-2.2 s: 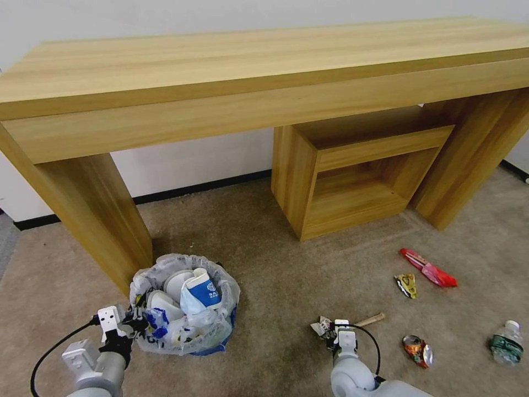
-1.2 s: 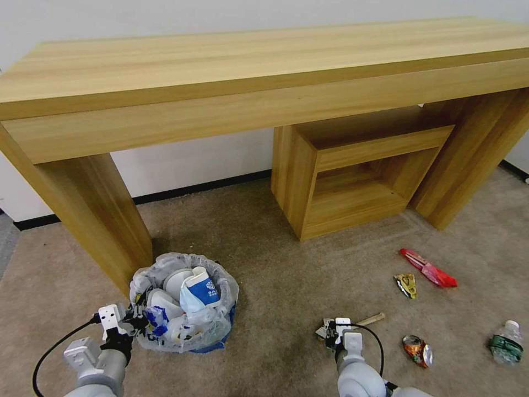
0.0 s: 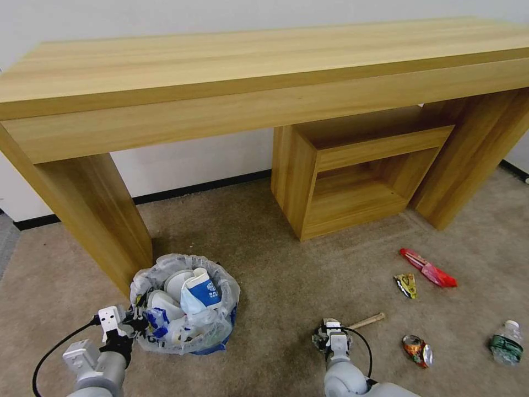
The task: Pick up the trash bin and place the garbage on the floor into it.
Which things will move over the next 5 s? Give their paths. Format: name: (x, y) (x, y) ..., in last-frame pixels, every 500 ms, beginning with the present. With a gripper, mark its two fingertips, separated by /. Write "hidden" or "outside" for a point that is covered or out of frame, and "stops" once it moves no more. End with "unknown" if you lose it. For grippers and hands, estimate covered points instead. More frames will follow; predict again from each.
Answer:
crumpled white wrapper: (328, 328) (329, 318) (321, 304) (302, 268) (251, 226) (202, 245) (203, 269) (198, 283) (190, 298) (183, 311) (181, 312)
robot's right gripper: (341, 330)/(317, 330) (332, 328)/(323, 328) (326, 320)/(326, 320) (310, 291)/(310, 291) (251, 230)/(251, 230) (208, 261)/(208, 262) (220, 284)/(220, 284) (211, 297)/(211, 297) (207, 292)/(205, 295) (212, 275)/(195, 293) (222, 256)/(194, 280)

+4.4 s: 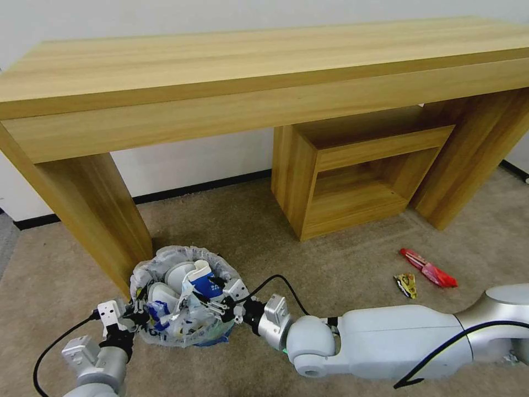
blue trash bin with plastic liner: (185, 296) (184, 299) (183, 302) (181, 305) (181, 307) stops
crumpled white wrapper: (184, 311) (182, 312) (180, 312) (177, 315) (177, 319) stops
robot's left gripper: (145, 289)/(146, 289) (147, 291)/(148, 290) (143, 293)/(144, 293) (140, 297)/(141, 296) (140, 299)/(141, 299) stops
robot's right gripper: (210, 278)/(196, 294) (221, 260)/(194, 286) (250, 227)/(218, 238) (314, 228)/(283, 221) (366, 281)/(336, 263) (379, 319)/(352, 296) (369, 332)/(346, 312) (355, 338)/(335, 319) (351, 339)/(335, 324) (345, 333)/(339, 328) (343, 333)/(343, 333)

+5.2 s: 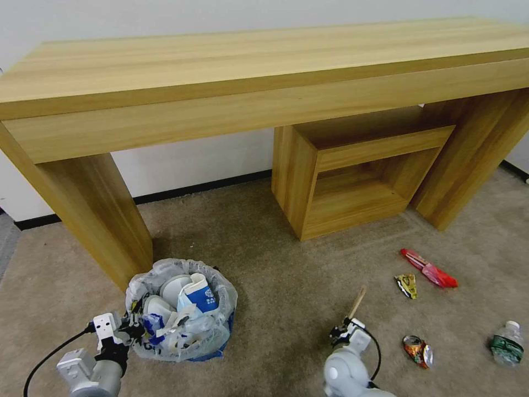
blue trash bin with plastic liner: (182, 310) (183, 309) (188, 306) (186, 303) (186, 302) (185, 302) (186, 301) (185, 297) (184, 297) (184, 301) (182, 305)
crumpled white wrapper: (179, 321) (179, 320) (184, 317) (181, 313) (181, 313) (182, 312) (182, 312) (180, 308) (179, 308) (179, 311) (177, 315)
wooden stick: (351, 314) (319, 222) (251, 181) (192, 211) (190, 228) (188, 246) (184, 261) (174, 274) (174, 274) (175, 279) (173, 283)
robot's left gripper: (140, 302)/(142, 302) (141, 302)/(142, 301) (148, 296)/(149, 296) (145, 292)/(146, 292) (145, 292)/(146, 292) (146, 291)/(147, 291) (146, 291)/(147, 290) (145, 287)/(146, 286) (144, 287)/(145, 287) (144, 291)/(145, 291) (139, 295)/(140, 295)
robot's right gripper: (345, 327)/(345, 327) (329, 256)/(329, 256) (272, 206)/(272, 206) (204, 239)/(204, 239) (211, 268)/(211, 268) (206, 282)/(206, 282) (200, 282)/(200, 283) (205, 279)/(199, 287) (206, 269)/(190, 290) (224, 245)/(206, 262) (307, 196)/(277, 205)

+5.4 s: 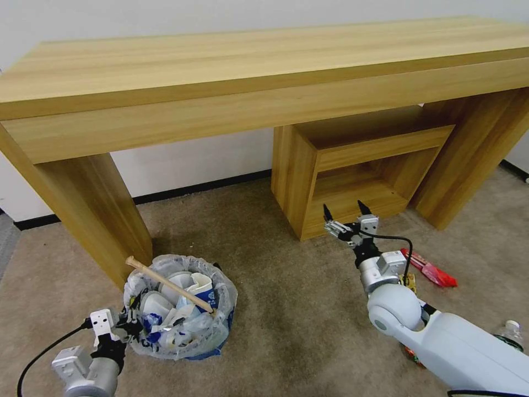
blue trash bin with plastic liner: (180, 308) (180, 310) (180, 311) (182, 311) (181, 312) (181, 315) (182, 316) (182, 317) (185, 320) (190, 325) (192, 328)
crumpled white wrapper: (174, 318) (174, 321) (174, 322) (175, 322) (175, 323) (175, 325) (175, 326) (175, 328) (176, 331) (179, 336) (181, 340)
wooden stick: (171, 285) (171, 288) (171, 289) (172, 290) (172, 290) (172, 292) (172, 293) (172, 294) (175, 297) (181, 301) (184, 304)
crushed orange can: (417, 352) hidden (382, 325) (367, 317) (345, 305) (329, 299) (322, 296) (315, 294) (310, 292) (308, 291) (308, 297)
robot's left gripper: (139, 298)/(140, 297) (138, 300)/(139, 300) (139, 301)/(140, 300) (140, 302)/(141, 301) (139, 302)/(140, 302) (139, 304)/(140, 304) (139, 306)/(140, 305) (139, 306)/(141, 305) (142, 307)/(143, 307) (148, 308)/(149, 308) (149, 310)/(150, 310)
robot's right gripper: (360, 203)/(326, 207) (370, 209)/(335, 211) (388, 212)/(351, 211) (391, 213)/(354, 212) (388, 211)/(350, 211) (387, 211)/(350, 210) (388, 210)/(350, 210) (388, 211)/(350, 211) (388, 213)/(351, 213) (387, 214)/(350, 215) (394, 225)/(356, 225)

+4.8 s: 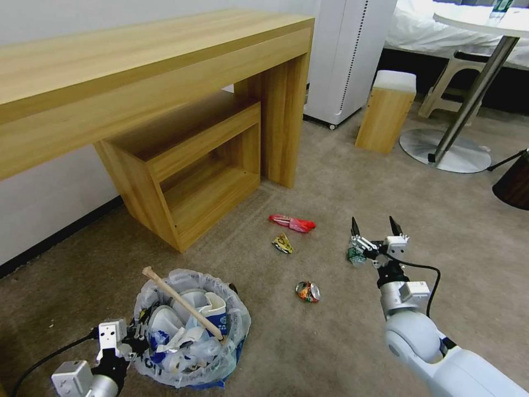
crumpled white wrapper: (181, 340) (181, 340) (180, 339) (179, 337) (179, 333) (179, 329) (178, 329) (179, 329) stops
crushed orange can: (308, 291) (310, 305) (311, 311) (311, 311) (311, 311) (311, 311) (311, 310) (313, 307) (318, 304) (316, 306) (314, 307)
robot's right gripper: (390, 219)/(353, 219) (397, 228)/(359, 229) (387, 247)/(351, 248) (379, 294)/(347, 295) (365, 294)/(335, 299) (345, 298)/(318, 306) (342, 301)/(315, 310) (334, 302)/(319, 307) (327, 306)/(326, 306) (327, 304)/(323, 305) (337, 302)/(319, 310)

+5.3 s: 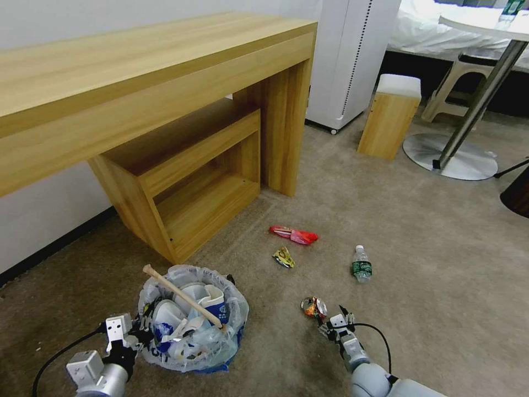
wooden stick: (184, 297) (183, 297) (182, 296) (182, 295) (181, 294) (180, 294) (179, 294) (179, 295) (176, 300) (173, 302) (171, 304)
crushed orange can: (313, 308) (314, 308) (314, 304) (299, 268) (252, 234) (201, 261) (199, 281) (197, 286) (193, 290) stops
robot's right gripper: (340, 307)/(318, 316) (332, 304)/(314, 311) (326, 308)/(322, 309) (314, 278)/(312, 279) (252, 226)/(251, 227) (212, 262)/(211, 263) (214, 278)/(213, 280) (214, 276)/(209, 283) (221, 250)/(200, 272) (298, 198)/(266, 208) (383, 201)/(347, 204)

